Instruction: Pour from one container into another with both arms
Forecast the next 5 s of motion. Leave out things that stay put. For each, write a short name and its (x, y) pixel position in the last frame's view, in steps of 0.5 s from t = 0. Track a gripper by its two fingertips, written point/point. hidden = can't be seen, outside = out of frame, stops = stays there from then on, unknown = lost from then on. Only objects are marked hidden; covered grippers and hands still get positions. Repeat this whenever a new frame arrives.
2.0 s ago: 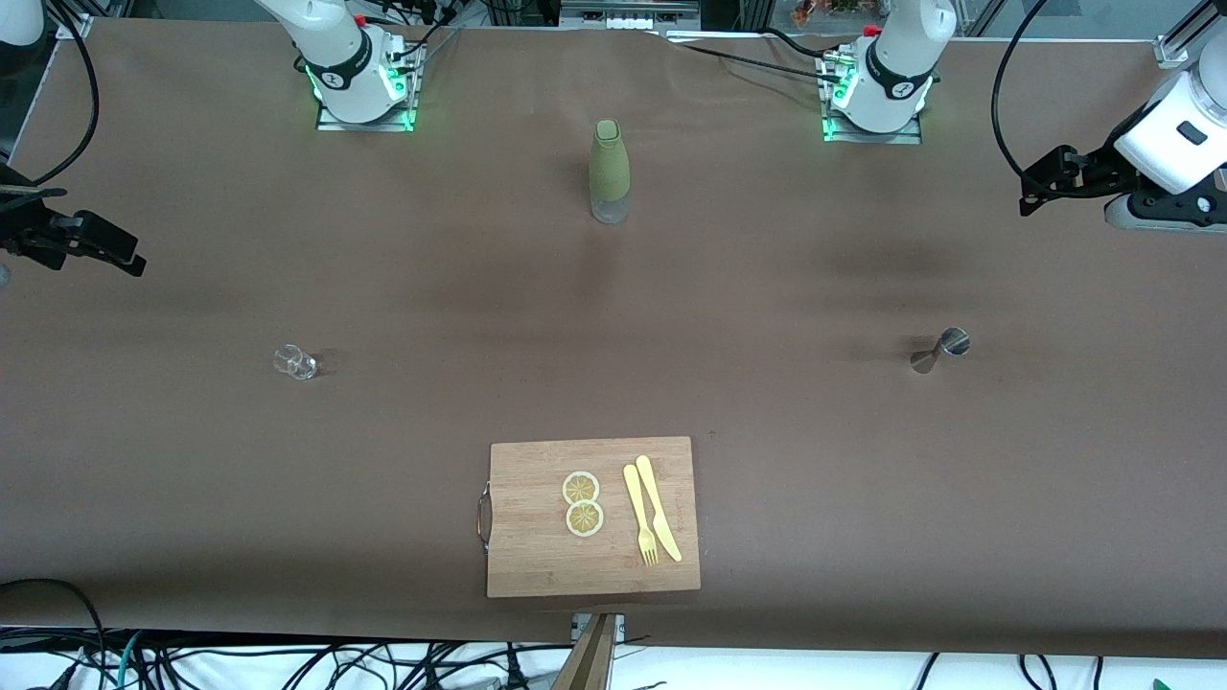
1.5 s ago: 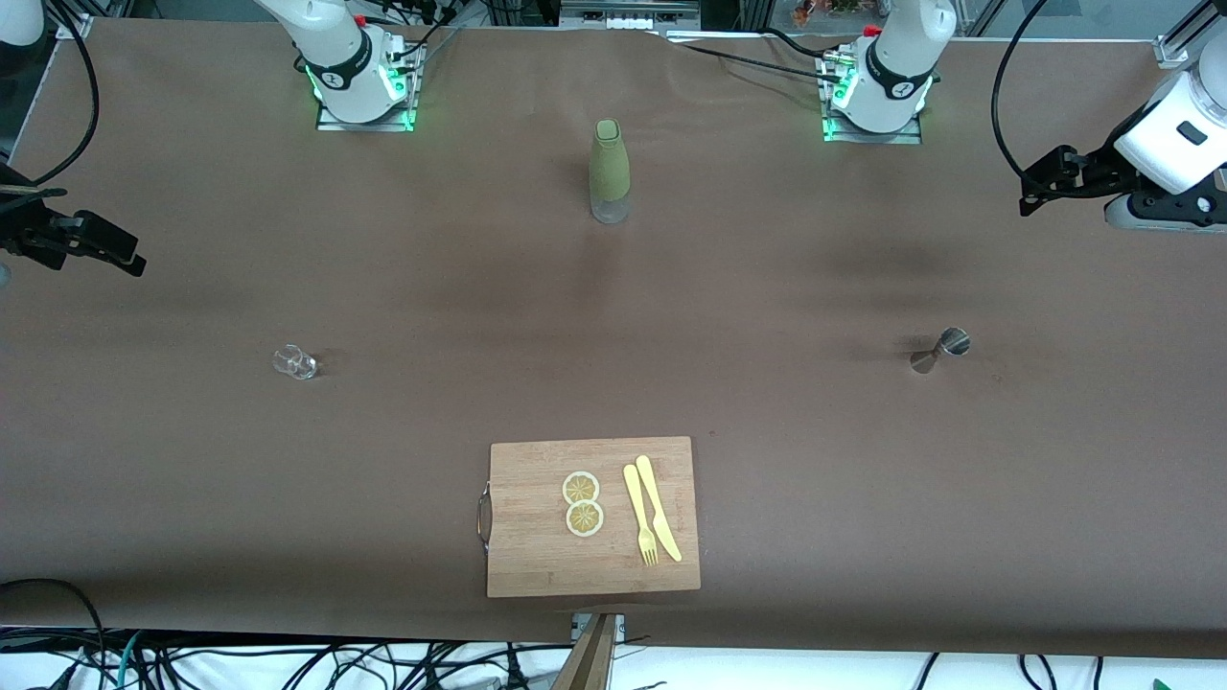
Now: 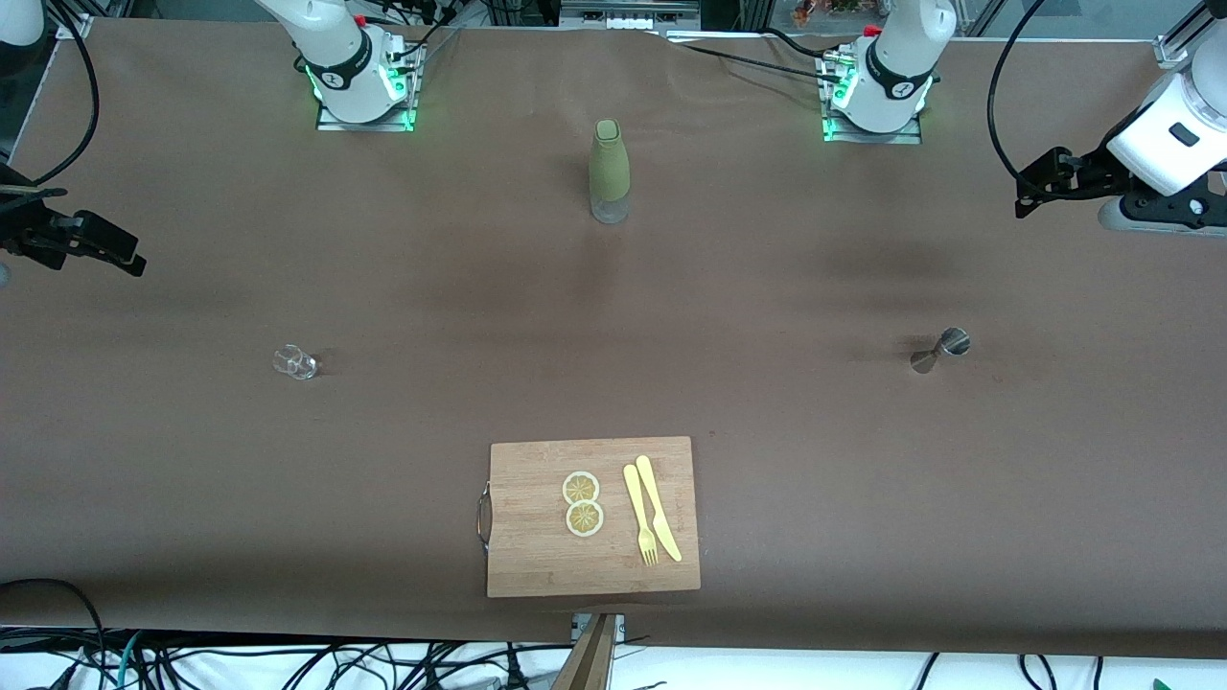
robot's left gripper: (1020, 211)/(1097, 217) (1016, 228)/(1091, 239) (1037, 221)/(1107, 240) (1102, 184)/(1165, 219) (1146, 162)/(1201, 207) (1173, 147)/(1217, 204) (1185, 145)/(1215, 211) (1175, 159)/(1195, 225) (1149, 183)/(1160, 247) (1111, 208)/(1115, 267) (1074, 228)/(1075, 284)
robot's right gripper: (63, 263)/(137, 269) (63, 263)/(137, 269) (63, 263)/(138, 269) (64, 263)/(138, 269) (64, 263)/(138, 269) (64, 263)/(138, 269) (80, 272)/(154, 276) (88, 309)/(151, 273) (144, 338)/(180, 288) (191, 361)/(207, 310) (236, 380)/(247, 330)

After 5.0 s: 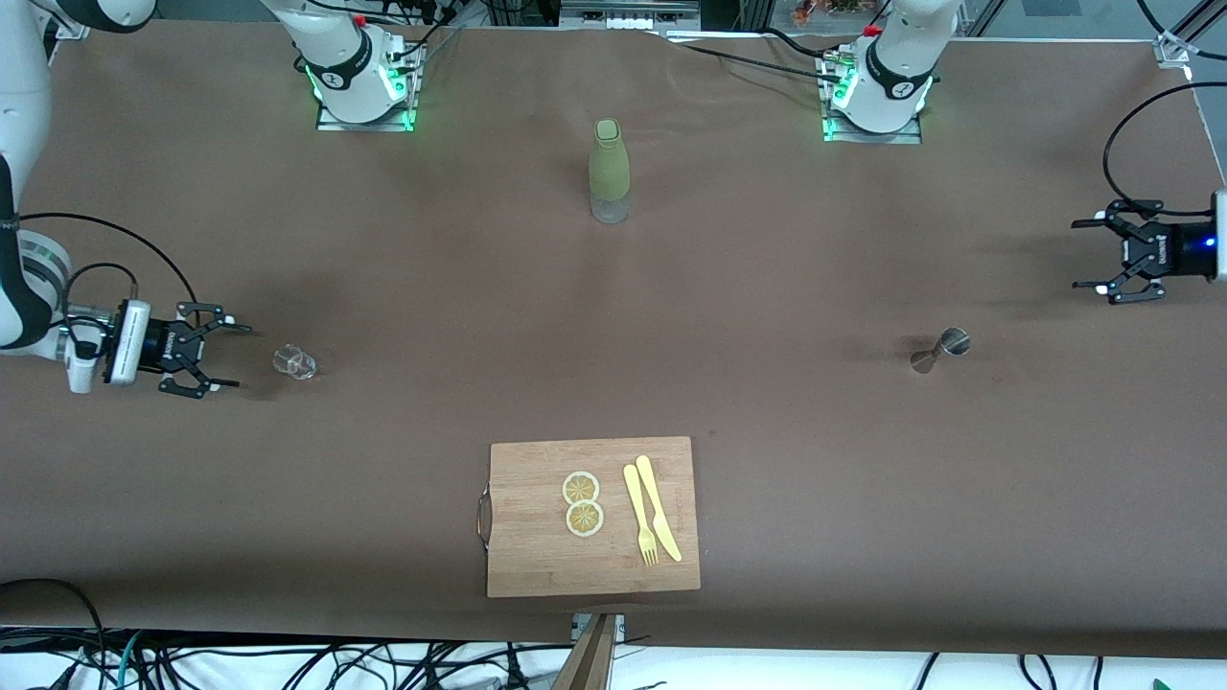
small clear glass cup: (295, 362) (295, 362) (295, 362) (295, 362) (295, 362) (298, 364) (313, 374) (340, 386) (371, 391) (383, 390) (389, 390)
robot's left gripper: (1073, 229)/(1074, 284) (1057, 258)/(1066, 311) (1029, 279)/(1041, 330) (1003, 293)/(1015, 342) (993, 317)/(1009, 365) (959, 326)/(972, 374) (937, 327)/(949, 375) (914, 327)/(925, 375) (904, 330)/(915, 373) (902, 346)/(905, 359) (901, 352)/(902, 357)
robot's right gripper: (237, 381)/(248, 330) (272, 385)/(278, 336) (290, 388)/(293, 340) (299, 388)/(301, 341) (304, 384)/(306, 345) (311, 377)/(312, 352) (326, 384)/(325, 359) (357, 399)/(354, 372) (389, 404)/(384, 377) (405, 402)/(400, 375) (413, 400)/(407, 372)

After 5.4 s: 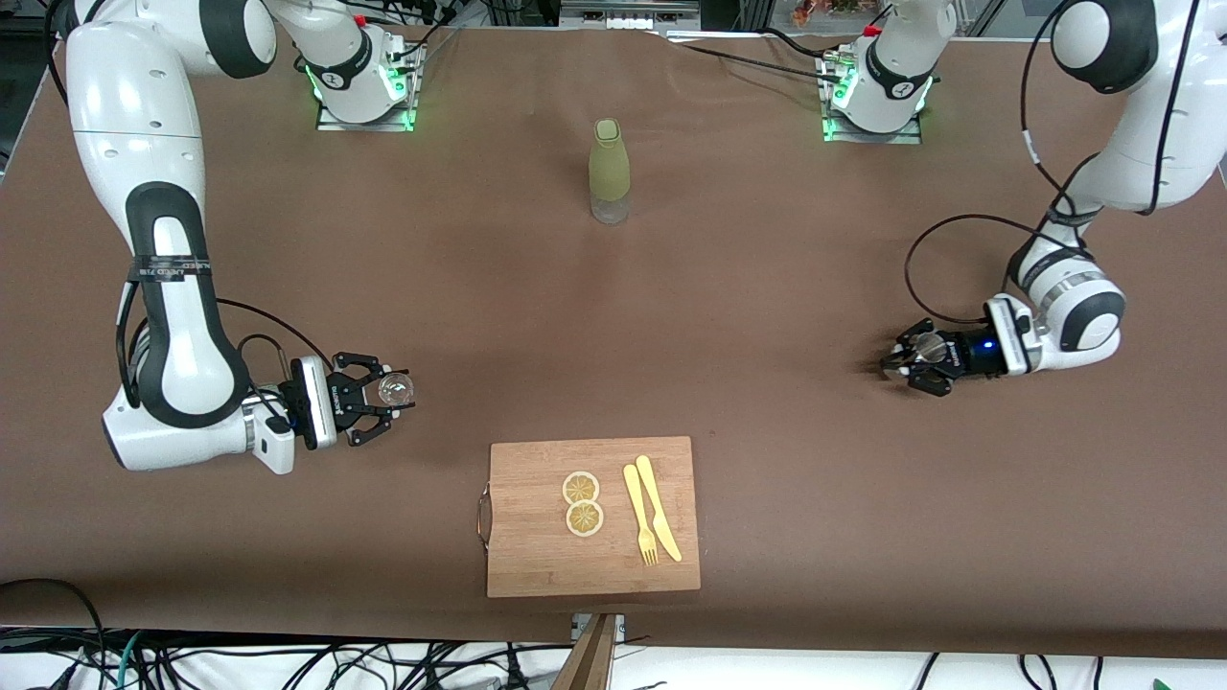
small clear glass cup: (395, 389) (422, 389) (473, 380) hidden hidden hidden hidden hidden hidden (644, 330) (644, 328)
metal jigger: (916, 355) (856, 364) (798, 360) (759, 358) (720, 357) (681, 344) (664, 340) stops
robot's left gripper: (880, 363)/(881, 367) (820, 374)/(821, 379) (764, 370)/(765, 375) (723, 369)/(724, 374) (683, 365)/(685, 370) (646, 354)/(647, 358) (630, 350)/(632, 354) (617, 346)/(619, 351) stops
robot's right gripper: (412, 402)/(406, 374) (436, 403)/(431, 374) (479, 394)/(477, 363) (527, 377)/(527, 347) (565, 364)/(567, 334) (592, 354)/(596, 324) (604, 346)/(609, 318) (615, 336)/(619, 309) (608, 341)/(611, 314) stops

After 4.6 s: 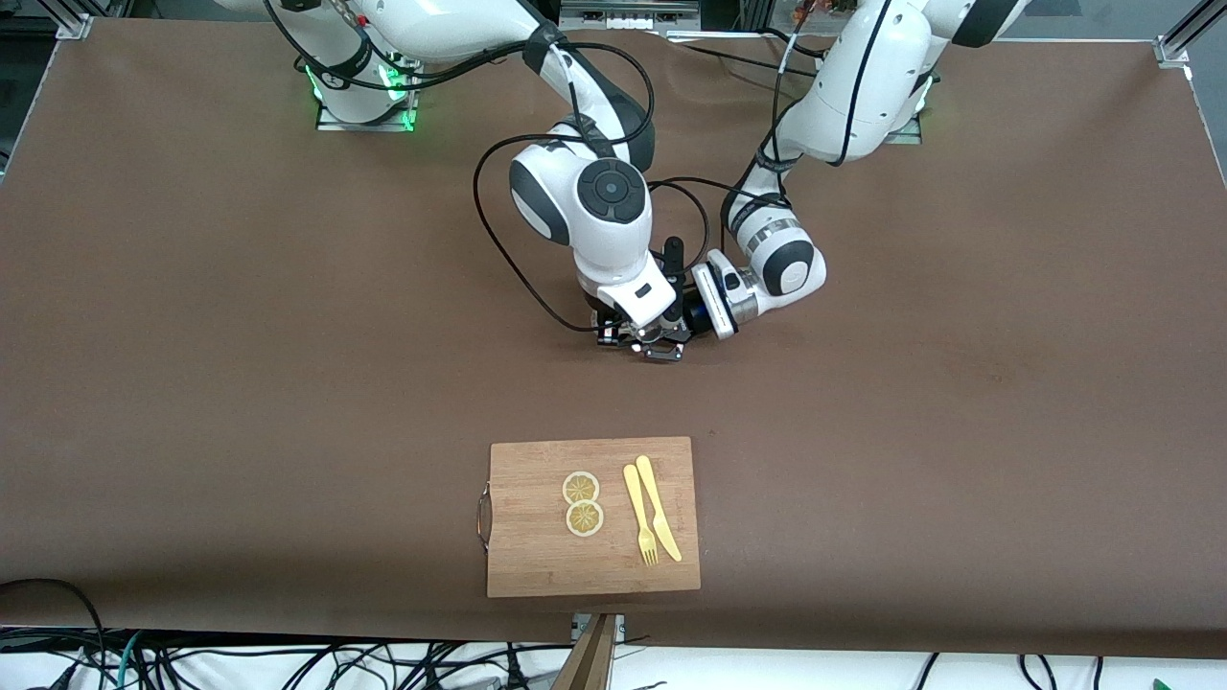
small clear glass cup: (644, 330) (644, 328) (644, 327) (644, 326) (644, 326) hidden hidden hidden hidden (463, 397) (386, 381)
metal jigger: (656, 339) (656, 339) (655, 339) (654, 339) (654, 339) (655, 340) (656, 341) (656, 344) (678, 357) (716, 372) (774, 374)
robot's left gripper: (613, 343)/(615, 348) (613, 343)/(615, 347) (613, 345)/(615, 349) (612, 344)/(614, 349) (611, 343)/(613, 347) (613, 345)/(614, 349) (615, 348)/(617, 353) (622, 355)/(624, 359) (643, 373)/(645, 378) (685, 394)/(688, 398) (742, 394)/(744, 399)
robot's right gripper: (608, 340)/(610, 313) (610, 339)/(611, 313) (610, 340)/(610, 315) (611, 339)/(611, 314) (610, 340)/(610, 314) (608, 342)/(607, 316) (600, 346)/(603, 319) (593, 356)/(599, 328) (544, 395)/(553, 365) (469, 416)/(476, 386) (396, 398)/(399, 368)

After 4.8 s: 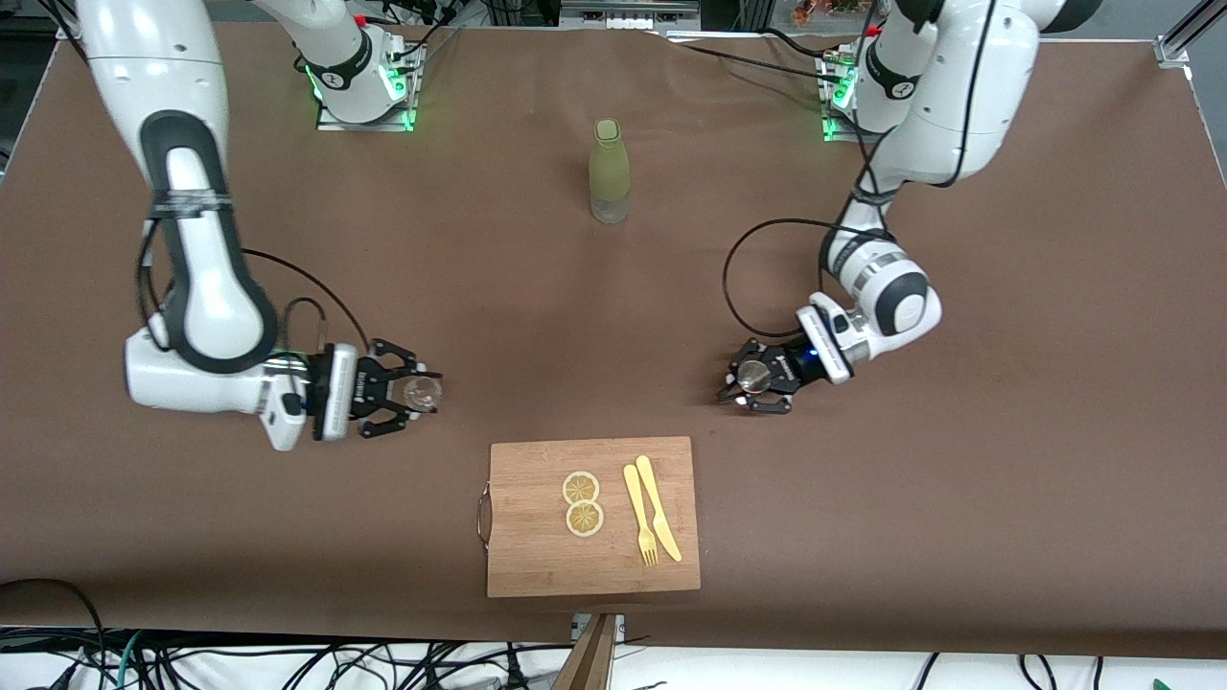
small clear glass cup: (422, 393) (345, 368) (308, 351) stops
metal jigger: (748, 380) (804, 368) (867, 356) (908, 346) (920, 341) (929, 339) (937, 338) stops
robot's left gripper: (717, 398)/(719, 402) (770, 382)/(772, 387) (834, 365)/(835, 370) (873, 353)/(874, 358) (889, 348)/(891, 353) (892, 347)/(893, 352) (907, 344)/(908, 349) (905, 345)/(907, 350) (905, 344)/(907, 352) (905, 329)/(915, 364) (913, 317)/(925, 364)
robot's right gripper: (433, 407)/(437, 377) (360, 384)/(361, 355) (319, 364)/(320, 339) (317, 361)/(318, 336) (311, 374)/(312, 330) (278, 386)/(280, 337) (231, 385)/(235, 331) (236, 367)/(262, 310) (281, 326)/(336, 287) (237, 260)/(308, 253) (104, 224)/(182, 232)

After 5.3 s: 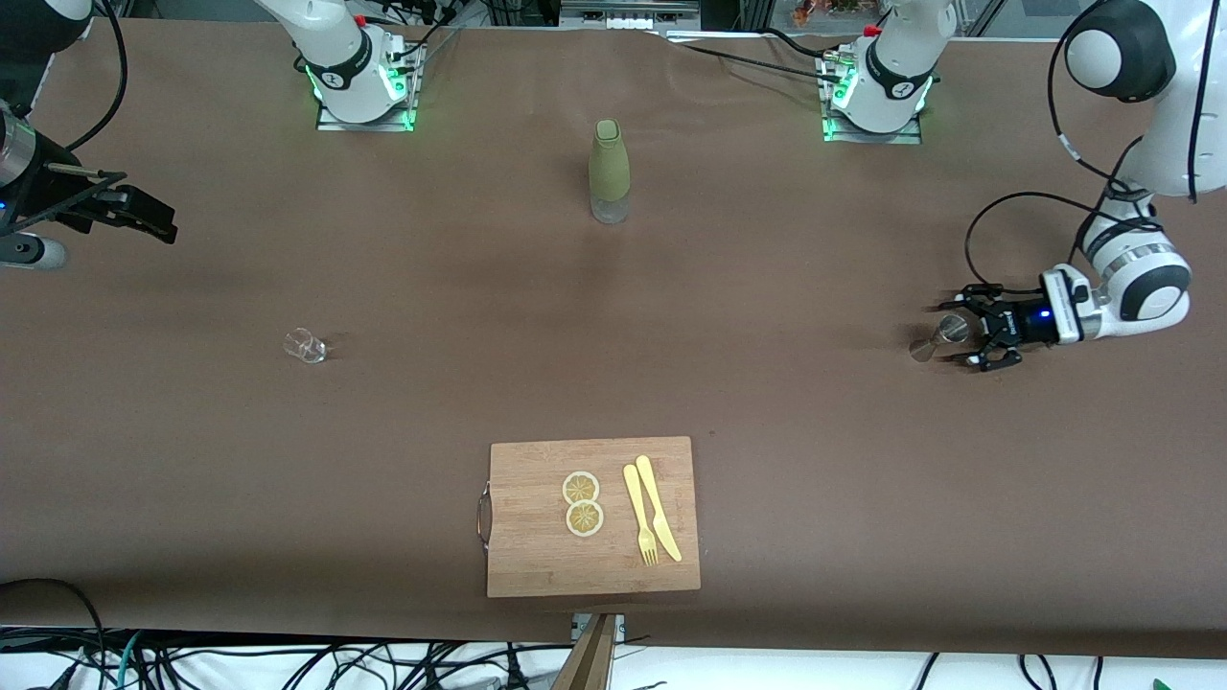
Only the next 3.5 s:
robot's left gripper: (939, 311)/(950, 358) (995, 304)/(1003, 352) (1075, 296)/(1076, 353) (1098, 287)/(1104, 350) (1082, 274)/(1101, 337) (1036, 266)/(1080, 317) (1020, 243)/(1096, 262) (995, 247)/(1070, 257)

